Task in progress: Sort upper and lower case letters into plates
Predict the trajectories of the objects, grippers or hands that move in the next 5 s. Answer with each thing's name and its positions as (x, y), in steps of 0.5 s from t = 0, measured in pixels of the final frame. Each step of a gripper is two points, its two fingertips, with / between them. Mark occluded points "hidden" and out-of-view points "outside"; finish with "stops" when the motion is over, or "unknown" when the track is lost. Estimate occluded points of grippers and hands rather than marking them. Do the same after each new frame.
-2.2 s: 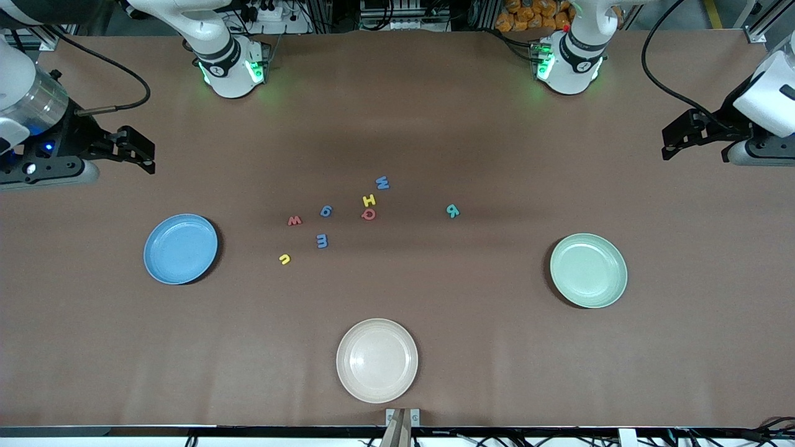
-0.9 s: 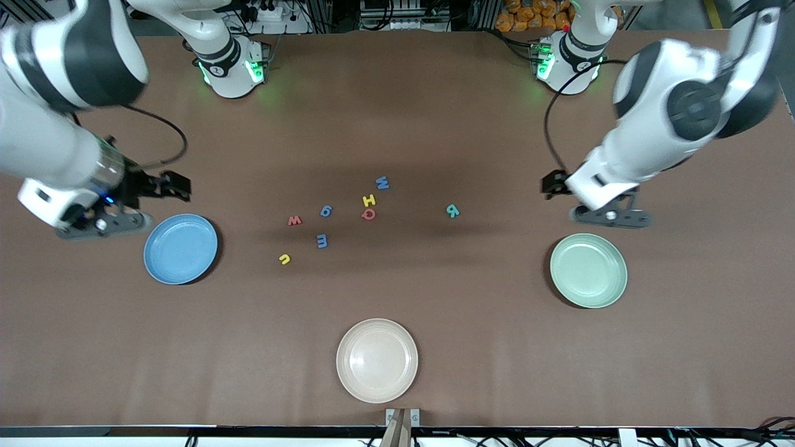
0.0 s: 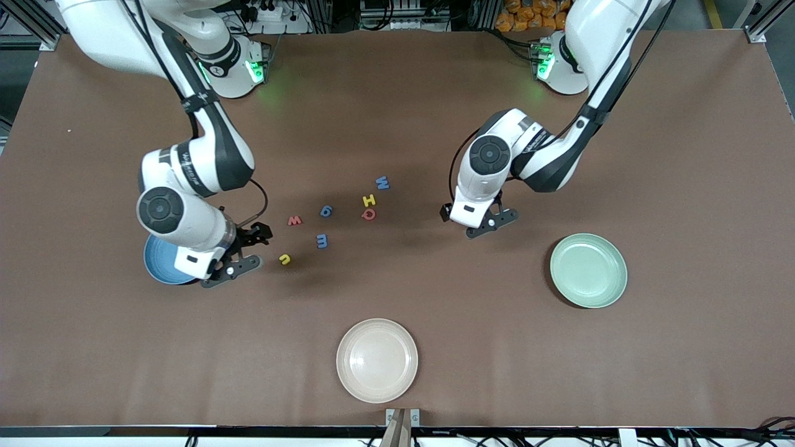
robot's left gripper: (452, 218)/(482, 205) (443, 221)/(471, 207) (444, 217)/(466, 205) (444, 216)/(462, 207) (459, 227)/(467, 222) (537, 256)/(547, 252) (601, 260)/(611, 258) (581, 263)/(607, 256) (535, 259)/(567, 249) (472, 241)/(504, 228) (414, 215)/(445, 203)
robot's right gripper: (232, 256)/(265, 241) (257, 263)/(288, 246) (256, 264)/(286, 247) (265, 266)/(295, 249) (277, 266)/(305, 248) (272, 267)/(299, 249) (272, 268)/(300, 250) (272, 269)/(294, 254) (279, 267)/(287, 261) (256, 268)/(265, 263) (217, 264)/(227, 259)

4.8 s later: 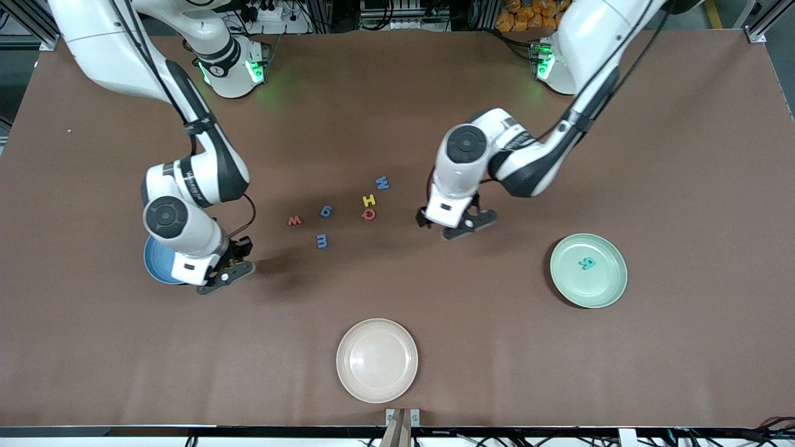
robot's left gripper: (429, 226)/(460, 213) (397, 202)/(428, 192) (378, 190)/(408, 181) (375, 188)/(404, 180) (374, 186)/(402, 178) (377, 189)/(402, 182) (388, 190)/(394, 188) (390, 195)/(394, 194) (391, 203)/(395, 201) (440, 231)/(444, 230) (551, 268)/(556, 267)
robot's right gripper: (232, 265)/(241, 260) (196, 258)/(206, 254) (186, 254)/(202, 249) (178, 257)/(212, 247) (205, 254)/(240, 247) (216, 250)/(250, 247) (220, 249)/(254, 247) (229, 248)/(263, 246) (232, 248)/(266, 247) (261, 243)/(294, 243) (289, 228)/(322, 230)

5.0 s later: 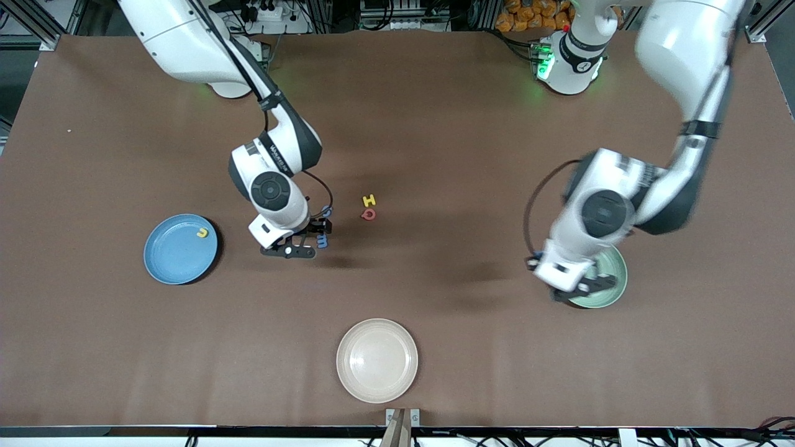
blue letter W: hidden (599, 269) (583, 278) stops
robot's left gripper: (550, 268)/(555, 267) (602, 280)/(607, 279) (591, 287)/(615, 282) (593, 277)/(634, 270) (549, 263)/(590, 259) (453, 242)/(492, 238) (407, 244)/(442, 239) (381, 233)/(415, 227) (365, 224)/(397, 217) (360, 215)/(391, 208) (357, 207)/(387, 201)
robot's right gripper: (289, 228)/(322, 231) (288, 217)/(320, 220) (284, 221)/(315, 219) (281, 222)/(312, 218) (277, 225)/(308, 220) (278, 225)/(308, 218) (281, 225)/(307, 219) (287, 226)/(300, 223) (265, 236)/(278, 234) (210, 243)/(224, 236) (164, 252)/(180, 242)

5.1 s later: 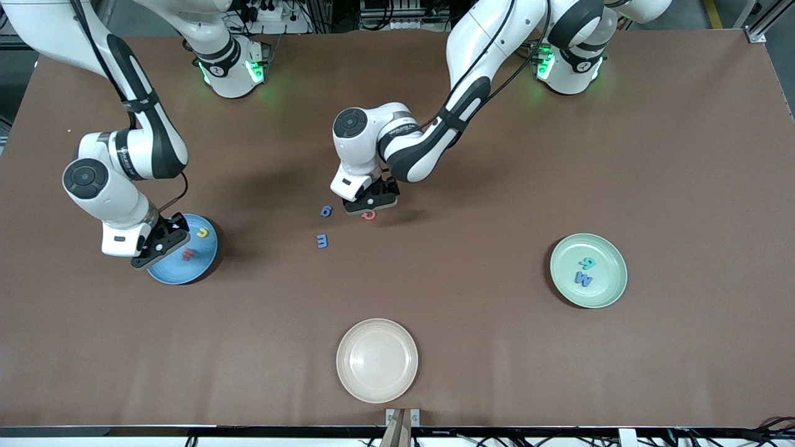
robot's left gripper: (357, 207)/(387, 201) (359, 208)/(387, 201) (358, 208)/(383, 202) (360, 208)/(382, 203) (366, 208)/(376, 205) (360, 211)/(370, 208) (399, 236)/(410, 232) (514, 288)/(527, 284) (590, 294)/(602, 290) (581, 295)/(607, 288) (573, 290)/(612, 282)
robot's right gripper: (163, 254)/(182, 242) (171, 259)/(201, 238) (187, 260)/(217, 239) (191, 261)/(221, 240) (195, 261)/(225, 240) (198, 260)/(229, 240) (239, 245)/(272, 233) (281, 218)/(313, 218) (300, 206)/(331, 210) (312, 202)/(341, 209) (313, 205)/(341, 214)

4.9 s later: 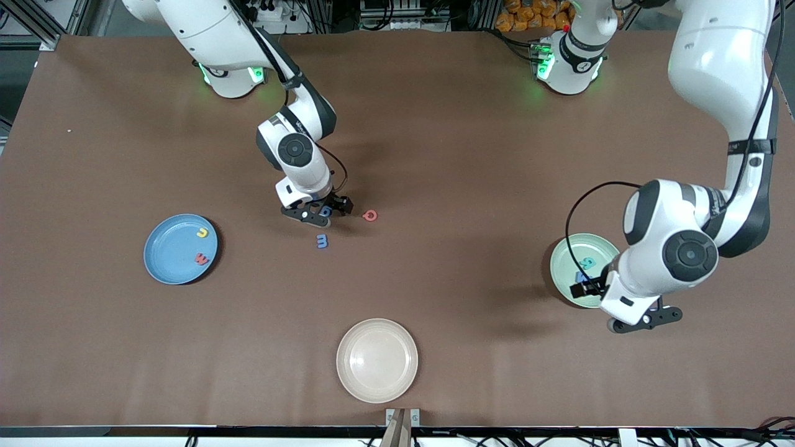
blue letter g: (325, 211) hidden hidden hidden hidden hidden hidden (178, 261) hidden hidden hidden
robot's left gripper: (579, 293)/(618, 284) (528, 279)/(568, 272) (463, 265)/(495, 247) (423, 260)/(445, 233) (395, 248)/(407, 217) (374, 231)/(384, 201) (371, 226)/(382, 197) (367, 224)/(378, 196) (366, 226)/(377, 199) (366, 227)/(376, 202) (365, 225)/(374, 205)
robot's right gripper: (315, 204)/(343, 212) (310, 207)/(338, 216) (324, 212)/(335, 215) (323, 215)/(332, 218) (270, 234)/(279, 234) (214, 246)/(224, 245) (171, 251)/(181, 247) (145, 255)/(159, 247) (144, 261)/(175, 242) (173, 268)/(203, 250) (204, 267)/(235, 251)

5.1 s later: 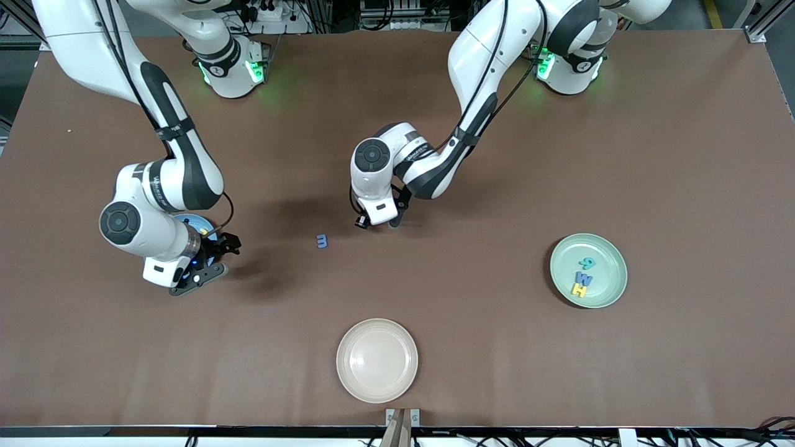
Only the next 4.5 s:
robot's left gripper: (365, 224)/(372, 207) (371, 227)/(376, 217) (411, 236)/(421, 227) (496, 250)/(510, 244) (565, 255)/(578, 252) (590, 260)/(604, 257) (584, 265)/(619, 259) (612, 250)/(655, 242) (643, 232)/(691, 223) (674, 187)/(725, 177)
robot's right gripper: (205, 267)/(236, 251) (218, 264)/(250, 251) (263, 254)/(295, 247) (296, 245)/(328, 239) (310, 244)/(341, 237) (307, 243)/(338, 236) (314, 244)/(331, 240) (307, 244)/(317, 243) (240, 252)/(250, 249) (181, 251)/(190, 247)

